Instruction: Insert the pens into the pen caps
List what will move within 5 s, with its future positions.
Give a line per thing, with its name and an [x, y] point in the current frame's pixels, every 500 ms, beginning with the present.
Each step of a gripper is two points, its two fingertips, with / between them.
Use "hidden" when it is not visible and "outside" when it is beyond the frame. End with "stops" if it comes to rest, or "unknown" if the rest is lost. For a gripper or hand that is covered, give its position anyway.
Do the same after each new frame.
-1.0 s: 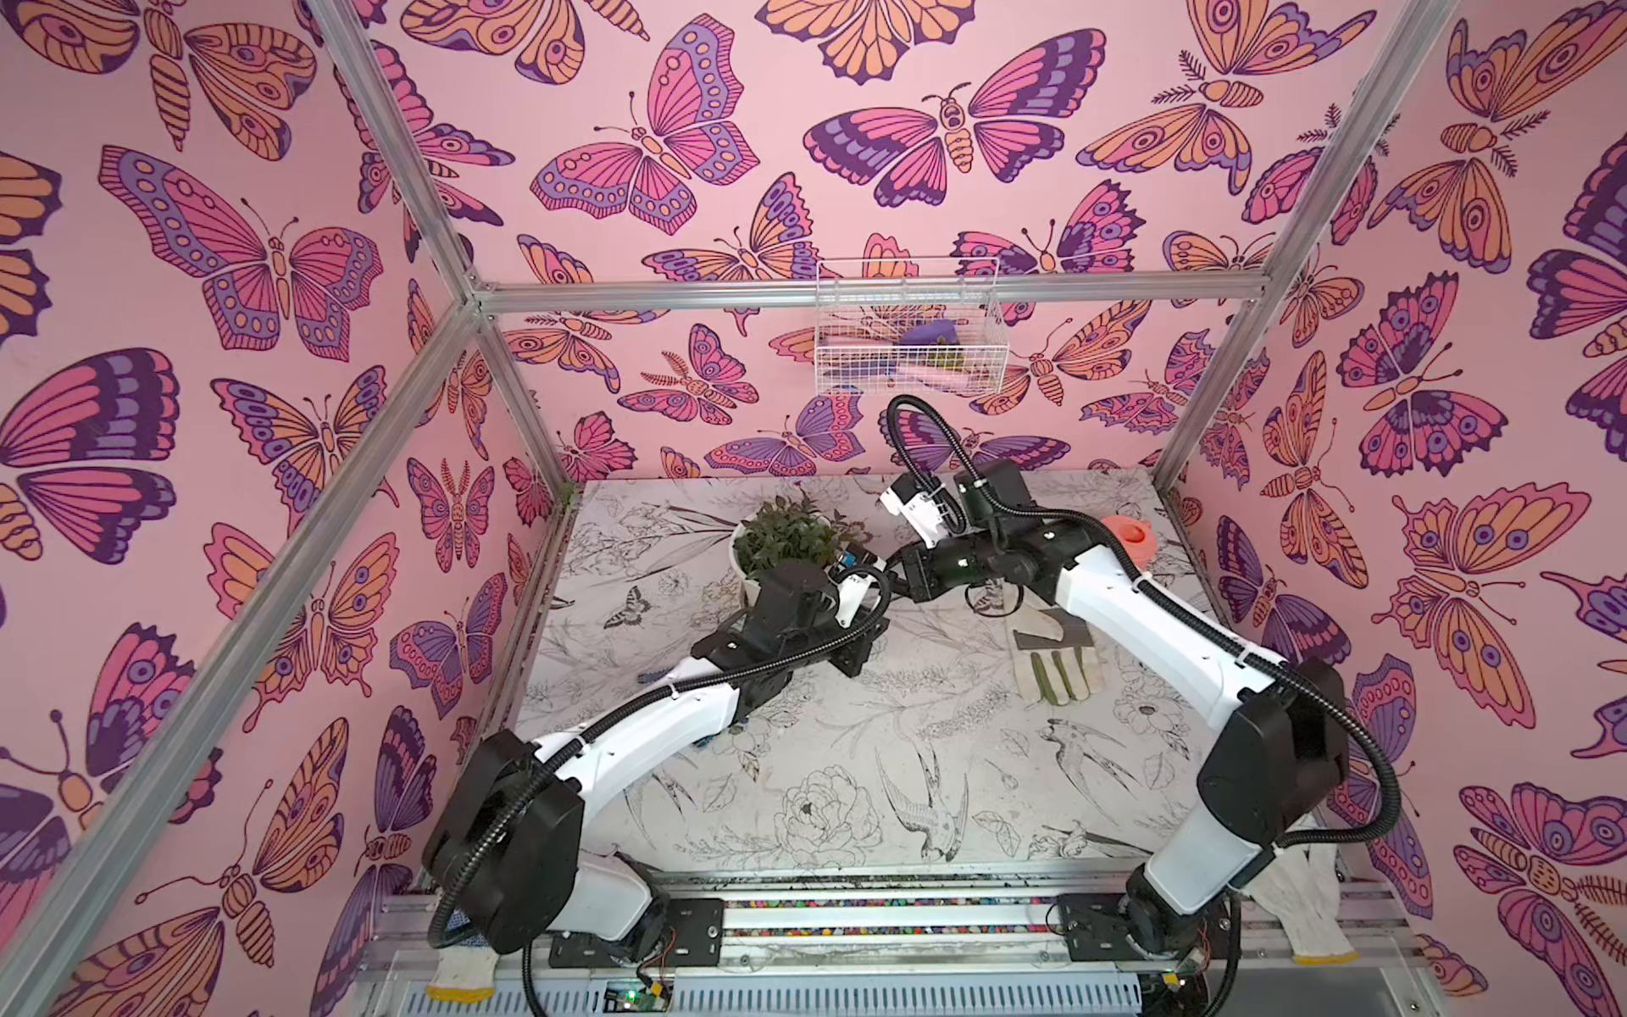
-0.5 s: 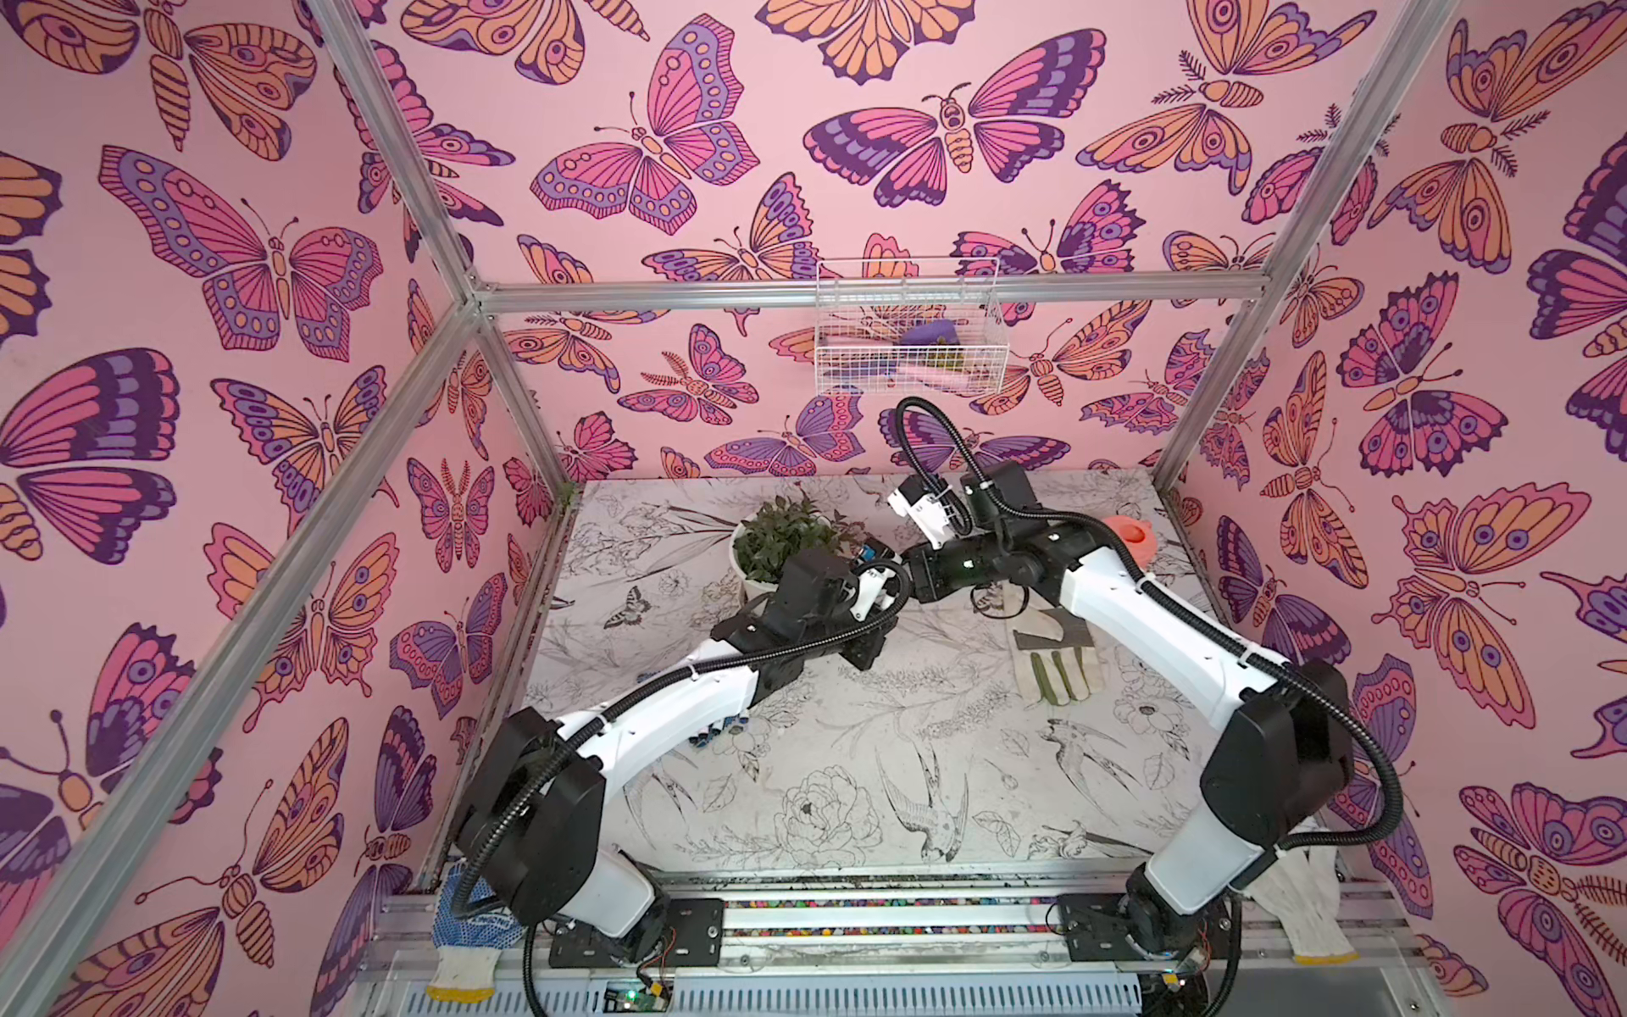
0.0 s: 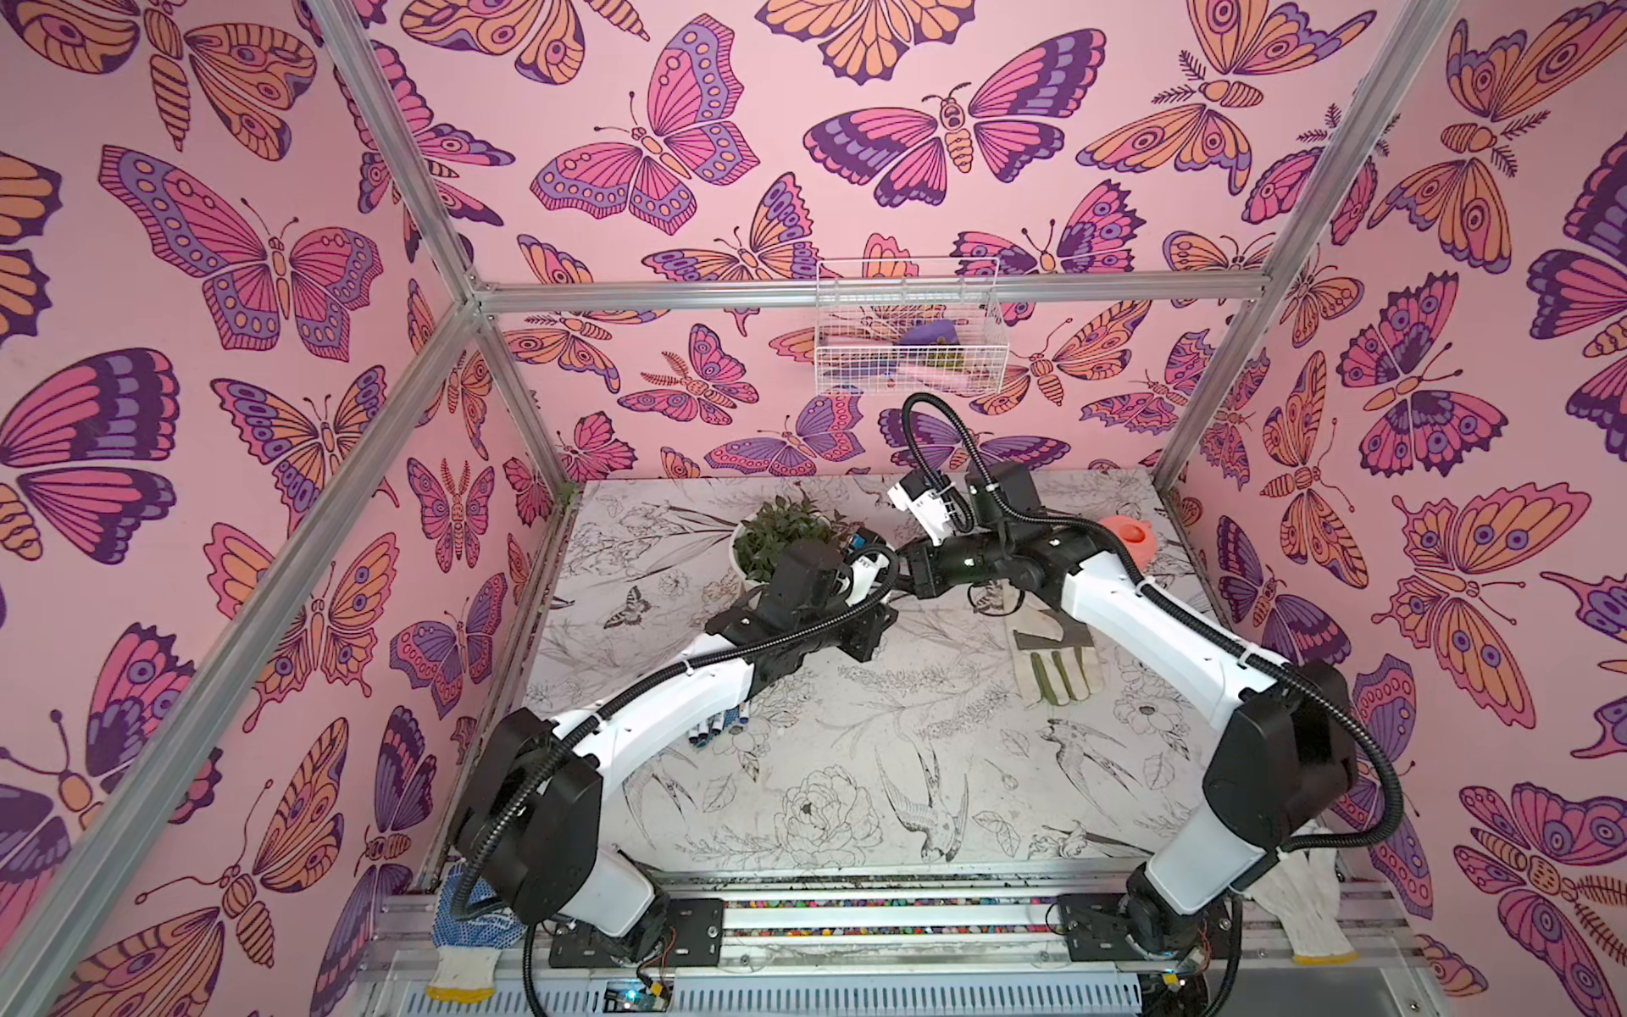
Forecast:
white marker pen: hidden [900, 590] [895, 592] [894, 595] [905, 615] [895, 631] hidden [676, 717] stops
black pen cap: hidden [910, 544] [905, 547] [904, 553] [914, 581] [900, 605] hidden hidden hidden [686, 750] [686, 750]
left gripper: [895, 603]/[887, 613] [918, 577]/[905, 590] [913, 580]/[900, 592] [911, 586]/[899, 597] [921, 612]/[907, 616] [868, 647]/[853, 649] [712, 692]/[699, 697] [692, 704]/[677, 708] [686, 707]/[668, 711] [681, 703]/[650, 708] [661, 700]/[611, 703]
right gripper: [892, 567]/[895, 577] [895, 529]/[897, 539] [890, 534]/[892, 544] [886, 539]/[889, 550] [894, 555]/[906, 575] [939, 534]/[958, 557] [981, 542]/[1002, 575] [980, 543]/[1000, 576] [981, 544]/[1001, 577] [997, 565]/[1030, 591] [1031, 615]/[1095, 625]

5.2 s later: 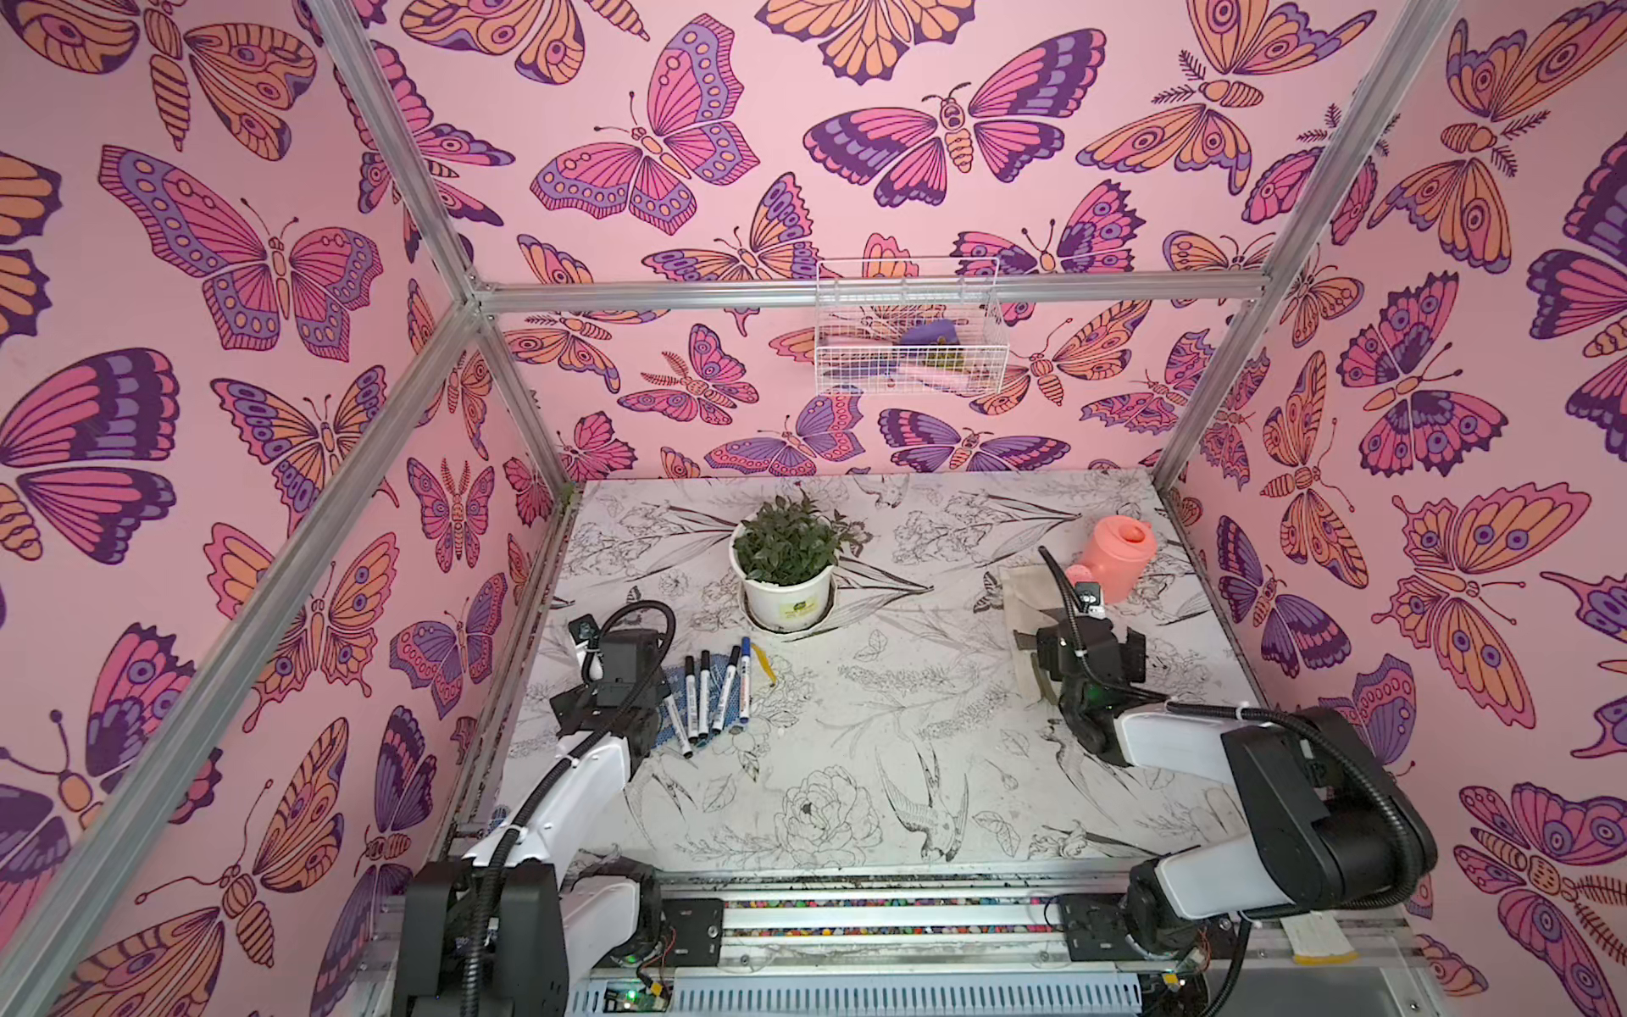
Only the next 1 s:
left gripper: [653, 699]/[595, 702] [652, 684]/[591, 690] [681, 646]/[618, 648]
right gripper: [1045, 636]/[1121, 638] [1079, 631]/[1155, 639] [1068, 631]/[1144, 633]

